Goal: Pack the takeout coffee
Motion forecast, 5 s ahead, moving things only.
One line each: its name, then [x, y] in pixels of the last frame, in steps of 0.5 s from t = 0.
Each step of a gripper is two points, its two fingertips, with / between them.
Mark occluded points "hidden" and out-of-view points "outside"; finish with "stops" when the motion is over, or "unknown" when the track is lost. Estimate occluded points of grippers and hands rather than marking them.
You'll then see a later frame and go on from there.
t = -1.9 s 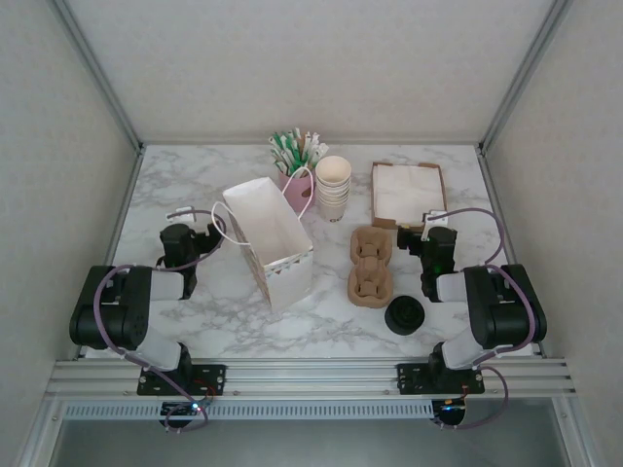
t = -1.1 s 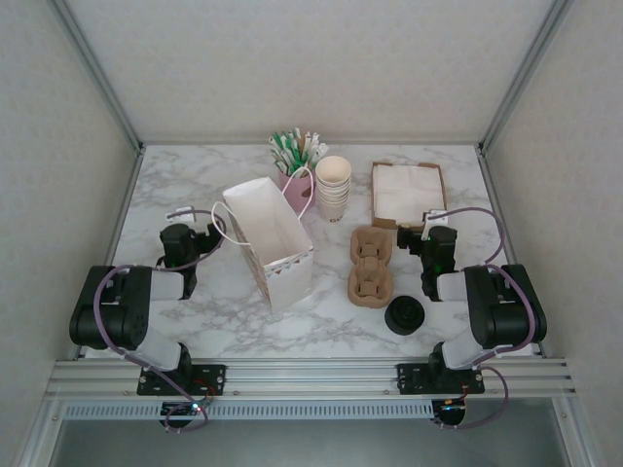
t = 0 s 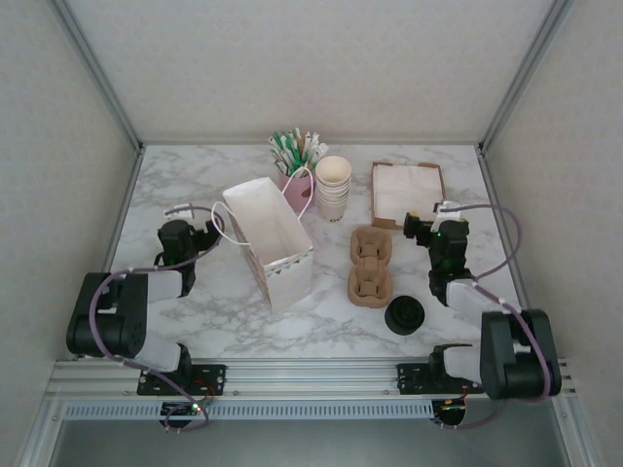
paper coffee cup: [333, 178] [333, 178] [333, 178] [333, 178] [333, 178] [333, 178] [333, 178] [333, 177] [333, 172] [334, 156] [340, 150]
robot's left gripper: [178, 226]/[212, 221] [131, 227]/[162, 203] [141, 218]/[170, 192] [176, 228]/[206, 210] [177, 232]/[206, 215] stops
robot's right gripper: [415, 214]/[449, 218] [459, 206]/[486, 232] [445, 209]/[474, 233] [404, 181]/[420, 192] [361, 179]/[372, 184] [349, 176]/[358, 181] [347, 173]/[355, 177] [347, 173]/[352, 176] [351, 172]/[352, 172] [352, 157]/[352, 157] [365, 141]/[365, 141]

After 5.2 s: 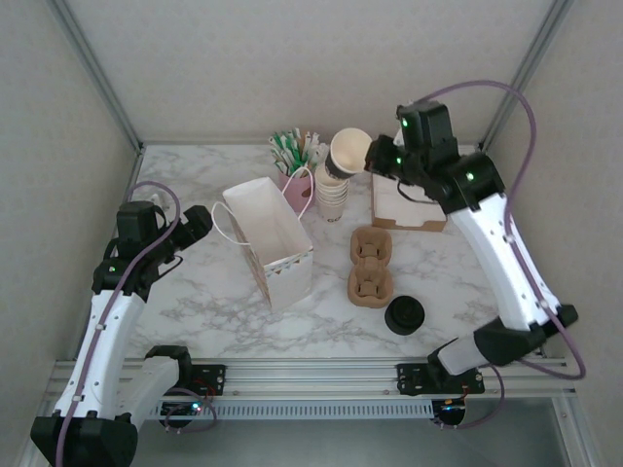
paper coffee cup: [347, 154] [360, 246] [331, 290] [307, 273] [306, 267] [309, 278] [312, 287] stops
white paper bag: [269, 243] [269, 243] [269, 243] [259, 232] [252, 222] stops
robot's left gripper: [179, 232]/[207, 215] [161, 242]/[191, 219] [167, 270]/[192, 244] [176, 280]/[199, 255] [181, 282]/[202, 258] [199, 287]/[216, 269] [213, 289]/[232, 274] [215, 290]/[233, 274] [222, 293]/[241, 279] [229, 293]/[249, 280] [229, 293]/[249, 280]
robot's right gripper: [372, 154]/[373, 154] [383, 238]/[383, 238] [352, 282]/[352, 282] [326, 268]/[326, 268] [324, 260]/[324, 260] [333, 276]/[333, 276] [329, 281]/[330, 281] [326, 281]/[339, 282] [370, 277]/[399, 284] [402, 298]/[428, 314] [399, 302]/[423, 320]

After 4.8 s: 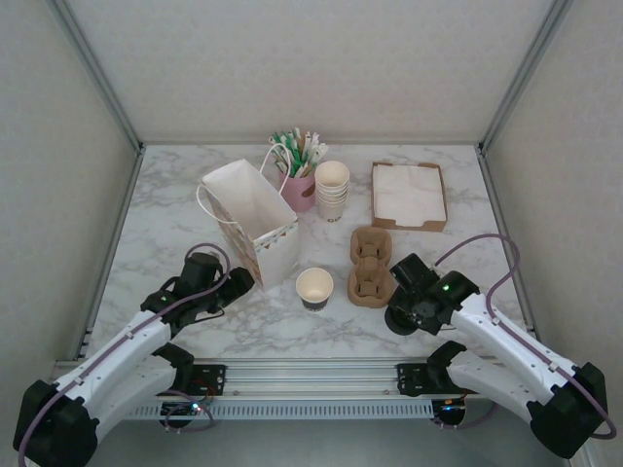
black cup lid: [405, 313] [405, 313] [408, 313] [411, 313] [410, 313] [410, 312] [410, 312] [411, 310] stops
stack of black lids: [404, 316] [404, 316] [407, 316] [410, 316] [409, 315] [409, 314] [409, 314] [410, 312] stops

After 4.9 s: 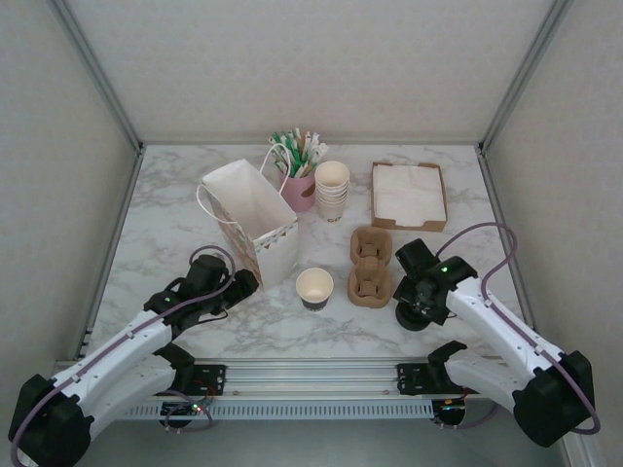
black cup lid: [416, 309] [416, 313] [416, 313] [417, 312] [419, 309] [421, 307] [421, 307] [421, 307] [420, 305] [419, 301] [418, 294]
stack of black lids: [415, 312] [415, 315] [415, 315] [416, 314] [418, 311] [420, 309] [420, 309] [420, 309] [419, 308] [418, 304] [417, 298]
robot's right gripper: [406, 297]/[432, 312] [406, 298]/[433, 313] [406, 300]/[433, 315] [409, 300]/[433, 314] [409, 296]/[435, 309] [408, 286]/[437, 299] [422, 285]/[440, 299] [414, 292]/[440, 320] [406, 296]/[431, 323] [408, 294]/[429, 317] [411, 290]/[435, 313]

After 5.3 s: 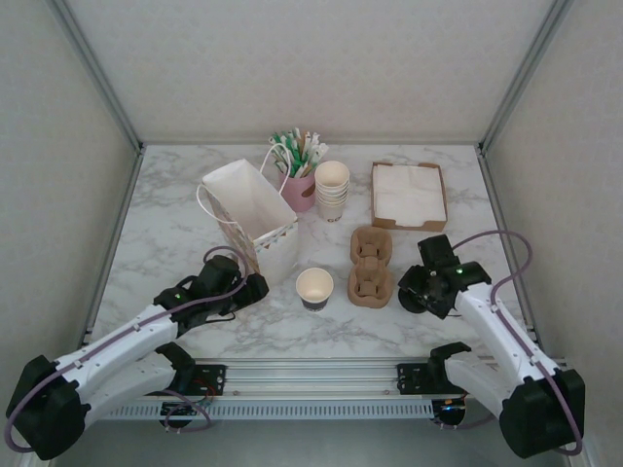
black cup lid: [418, 290] [414, 280] [384, 272] [331, 273] [315, 282] stops
robot's right gripper: [409, 286]/[432, 304] [410, 283]/[437, 301] [380, 265]/[409, 276] [309, 284]/[341, 277] [302, 289]/[335, 277] [302, 292]/[335, 279] [301, 291]/[335, 278] [305, 285]/[339, 272] [304, 282]/[334, 271] stops

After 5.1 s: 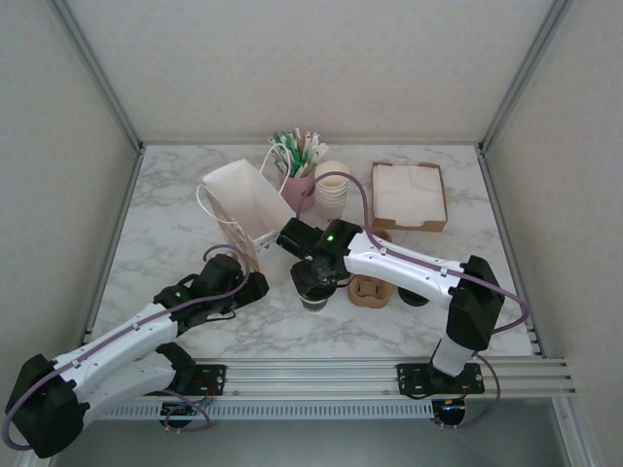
robot's right gripper: [305, 283]/[331, 274] [303, 287]/[328, 277] [299, 287]/[324, 277] [297, 290]/[323, 280] [300, 292]/[325, 280] [301, 291]/[326, 279] [302, 290]/[327, 278] [304, 289]/[329, 280] [306, 291]/[330, 282] [306, 291]/[329, 282] [313, 304]/[335, 285]

